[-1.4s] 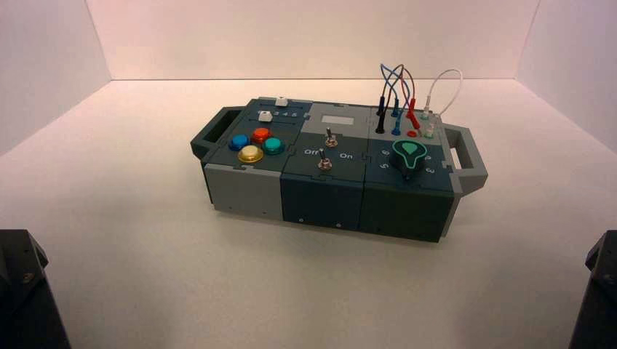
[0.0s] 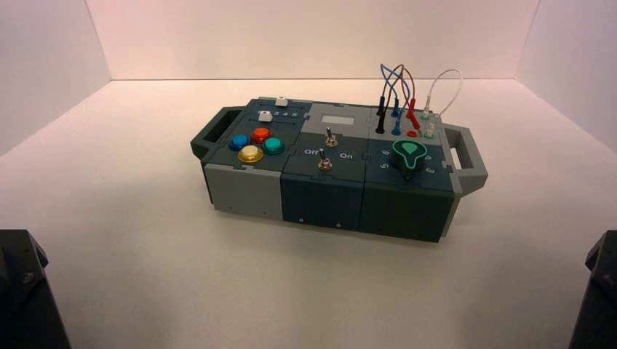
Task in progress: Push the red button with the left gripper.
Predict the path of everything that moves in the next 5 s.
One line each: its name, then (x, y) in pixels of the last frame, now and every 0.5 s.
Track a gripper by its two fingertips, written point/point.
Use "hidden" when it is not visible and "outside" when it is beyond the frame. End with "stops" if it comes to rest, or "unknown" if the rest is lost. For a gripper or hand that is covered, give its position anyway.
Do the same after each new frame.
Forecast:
robot's left gripper: outside outside outside outside outside (198, 25)/(198, 25) (254, 66)/(254, 66) (262, 93)/(262, 93) (264, 112)/(264, 112) (265, 116)/(266, 116) (271, 129)/(271, 129)

